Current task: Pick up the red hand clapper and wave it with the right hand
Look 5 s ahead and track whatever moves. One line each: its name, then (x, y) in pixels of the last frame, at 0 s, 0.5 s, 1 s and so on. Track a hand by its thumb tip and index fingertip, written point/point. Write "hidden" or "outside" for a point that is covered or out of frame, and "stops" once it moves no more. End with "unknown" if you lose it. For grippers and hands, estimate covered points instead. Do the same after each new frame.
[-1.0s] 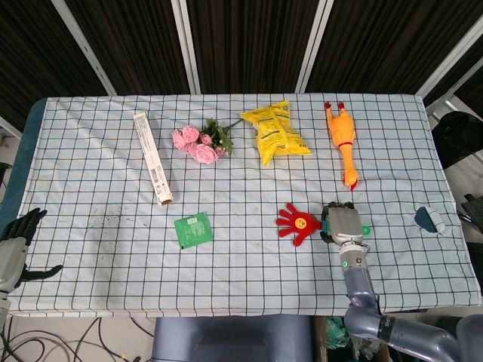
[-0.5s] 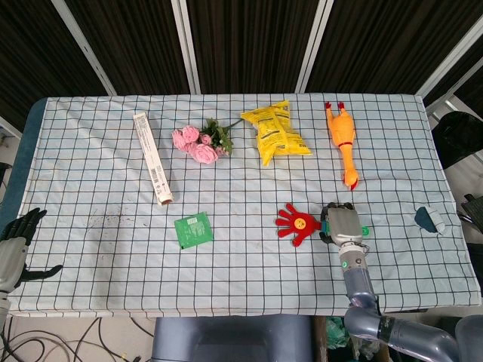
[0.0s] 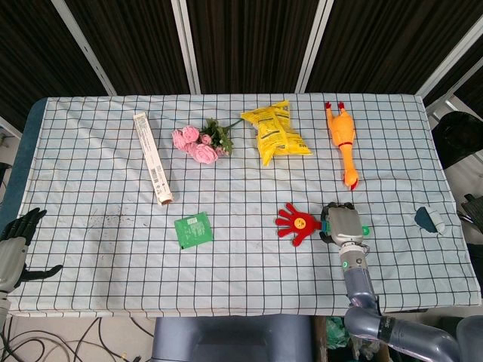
red hand clapper with green handle: (319, 225) (320, 225) (317, 221) (314, 216) (305, 207) (288, 198) (293, 220) (284, 213) (288, 213) (286, 202) (298, 171)
right robot hand: (321, 232)/(323, 219) (321, 231)/(323, 219) (319, 228)/(321, 216) (315, 224)/(317, 212) (306, 216)/(309, 204) (291, 209)/(294, 196) (296, 228)/(297, 216) (288, 221)/(290, 209) (292, 221)/(293, 208) (290, 212)/(292, 198) (298, 186)/(303, 173)

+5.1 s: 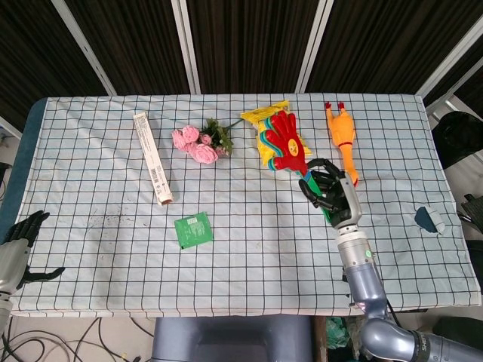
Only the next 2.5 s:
red hand clapper with green handle: (300, 164) (292, 209) (288, 197) (296, 184) (298, 207) (299, 214)
right robot hand: (300, 180)/(306, 167) (295, 216)/(297, 204) (291, 206)/(294, 193) (299, 196)/(303, 184) (302, 215)/(303, 203) (303, 221)/(304, 209)

